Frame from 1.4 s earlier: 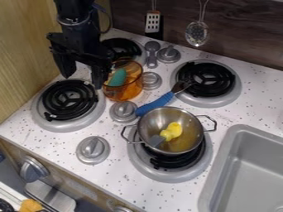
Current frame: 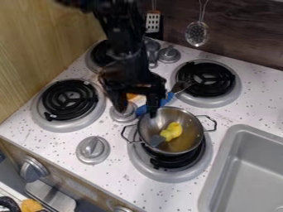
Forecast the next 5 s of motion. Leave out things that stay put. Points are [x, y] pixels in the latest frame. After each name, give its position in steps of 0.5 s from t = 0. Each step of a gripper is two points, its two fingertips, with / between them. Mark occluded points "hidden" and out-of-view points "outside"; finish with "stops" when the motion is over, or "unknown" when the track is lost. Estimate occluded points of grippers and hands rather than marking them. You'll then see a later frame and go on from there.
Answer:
steel pot with two handles: [170, 131] [170, 131] [170, 131] [170, 131] [169, 128] [165, 121] [161, 115] [147, 89] [129, 58] [125, 61] [122, 66]
yellow and gray toy utensil: [166, 134] [166, 134] [166, 134] [166, 134] [164, 131] [161, 125] [158, 118] [145, 93] [130, 62] [128, 65] [125, 70]
black robot gripper: [121, 112]/[153, 118] [122, 119]/[154, 124] [124, 126]/[154, 129] [127, 133]/[153, 135] [133, 133]/[146, 135] [133, 127]/[142, 128] [132, 121]/[138, 121] [119, 97]/[124, 96] [101, 67]/[107, 66] [101, 70]/[106, 69] [99, 75]/[104, 73]

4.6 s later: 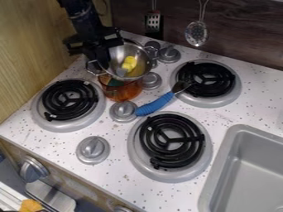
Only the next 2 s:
steel pot with two handles: [125, 61] [122, 67] [119, 68] stops
yellow and gray toy utensil: [127, 66] [125, 70] [123, 72] stops
black robot gripper: [100, 71]/[106, 69] [98, 75]/[105, 74] [91, 77]/[106, 74] [85, 77]/[112, 73] [80, 68]/[112, 68]

